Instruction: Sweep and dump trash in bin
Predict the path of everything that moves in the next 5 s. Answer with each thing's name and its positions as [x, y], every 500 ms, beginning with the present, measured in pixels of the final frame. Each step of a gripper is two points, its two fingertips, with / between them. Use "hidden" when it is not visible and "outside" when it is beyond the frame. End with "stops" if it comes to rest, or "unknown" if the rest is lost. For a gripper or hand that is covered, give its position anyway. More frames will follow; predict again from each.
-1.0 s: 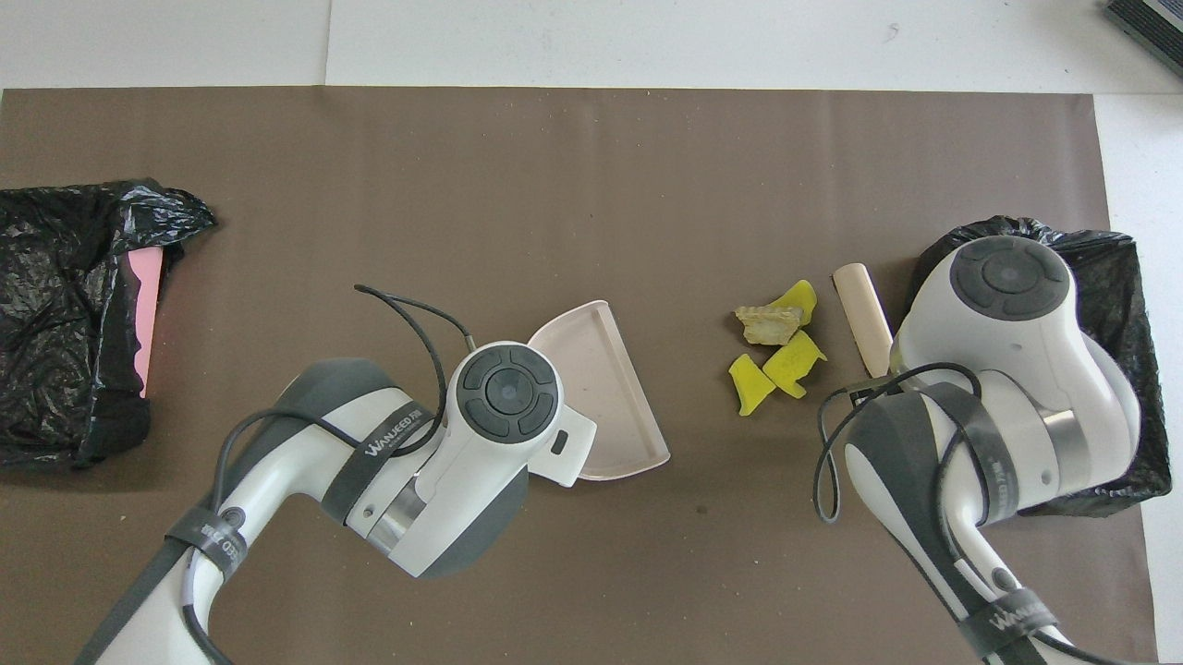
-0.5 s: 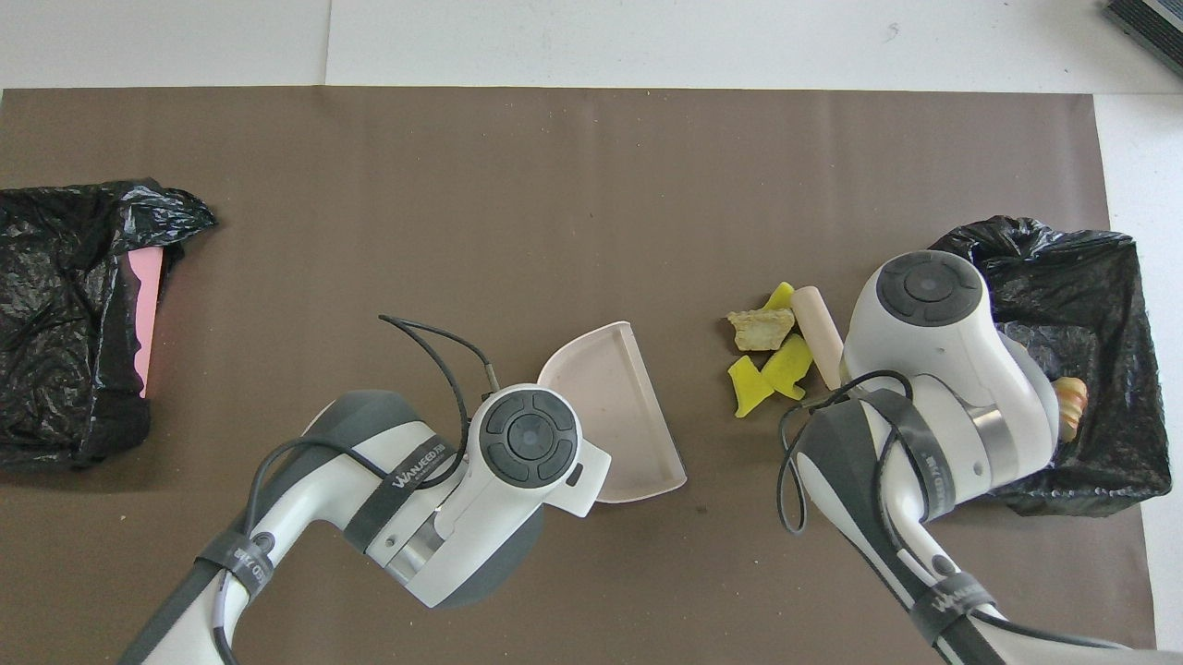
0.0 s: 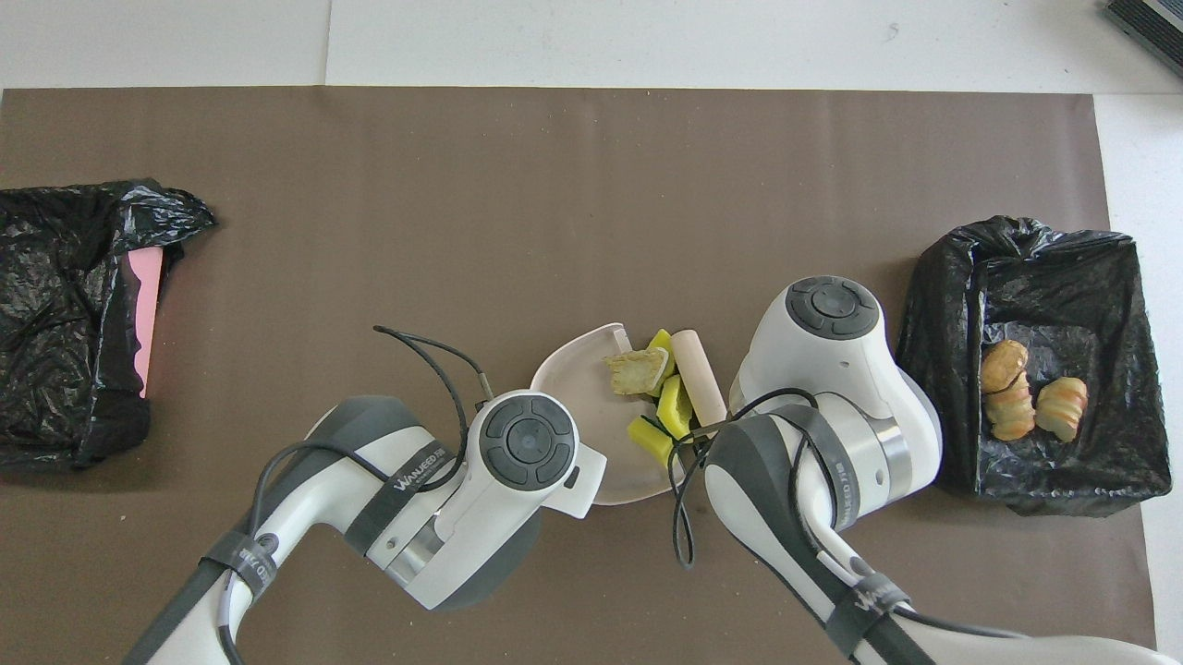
beige dustpan: [588, 427] [573, 429] [553, 400] [372, 360] [173, 331] [16, 333] hidden hidden hidden hidden [79, 315]
beige hand brush: [721, 441] [666, 441] [738, 438] [675, 490] [623, 528] [605, 536] stops
pale tan sponge scrap: [634, 371] [576, 368] [546, 341] [361, 299] [246, 273] hidden hidden hidden hidden hidden hidden
yellow and green sponge scrap: [658, 353] [607, 366] [579, 340] [404, 297] [194, 265] hidden hidden hidden [0, 290] hidden hidden
long yellow sponge scrap: [675, 405] [609, 428] [581, 402] [411, 363] [210, 335] [28, 339] hidden [7, 286] [3, 321] hidden hidden
small yellow sponge scrap: [651, 438] [616, 472] [581, 448] [407, 415] [208, 391] hidden hidden [4, 355] [1, 374] hidden hidden
robot's left gripper: [504, 472]/[496, 449] [503, 470]/[495, 448] [470, 443]/[463, 421] [308, 407]/[301, 381] [21, 391]/[13, 362] outside outside outside outside outside outside
robot's right gripper: [745, 464]/[727, 470] [685, 480]/[667, 483] [752, 481]/[731, 482] [698, 557]/[675, 556] [618, 570]/[597, 568] [616, 580]/[596, 578] [620, 578]/[601, 578] [642, 551]/[589, 552] [695, 415]/[620, 410] [759, 351]/[672, 343] [929, 314]/[821, 298]

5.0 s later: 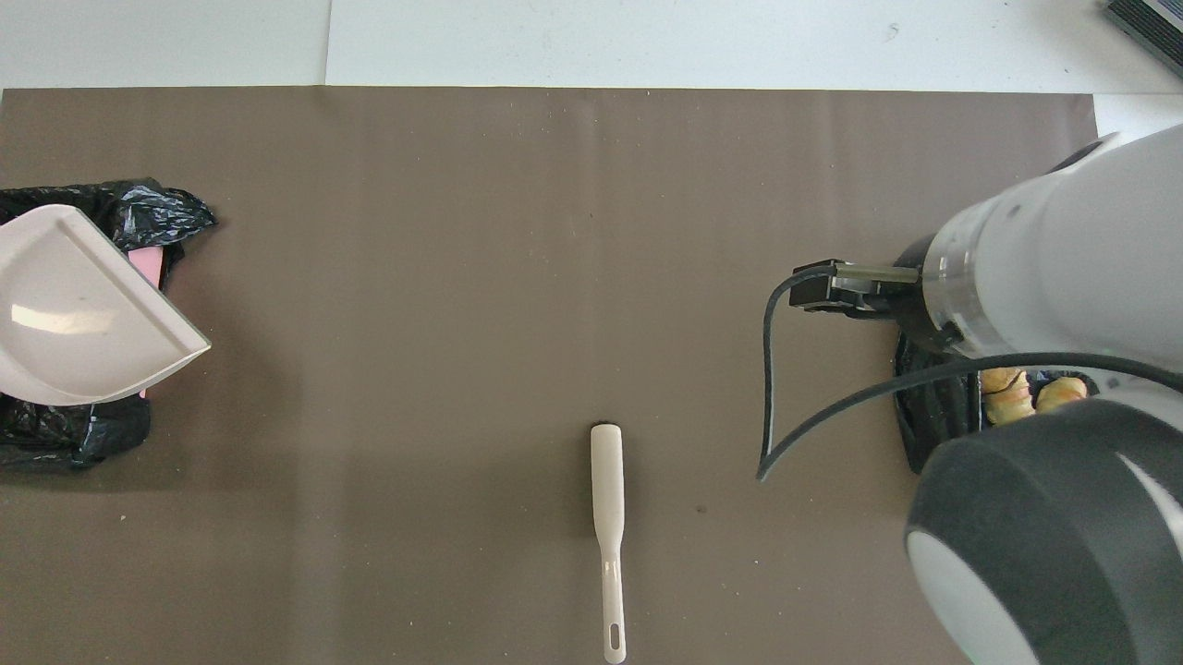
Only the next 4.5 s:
beige dustpan: [74, 316] [304, 290] [501, 267] [587, 230] [602, 234] stops
robot's left gripper: outside [244, 394]/[218, 381] [485, 354]/[459, 351] [584, 309]/[560, 308] [607, 307]/[584, 306] [621, 307]/[570, 306] [569, 305]/[493, 305] [365, 345]/[273, 341] [120, 380]/[6, 370] [12, 365]/outside
robot's right gripper: [926, 314]/[818, 299] [1124, 339]/[1012, 311] outside/[1129, 327] outside/[1104, 331] outside/[1097, 332] outside/[1093, 319] outside/[1100, 319] outside/[1093, 330] stops

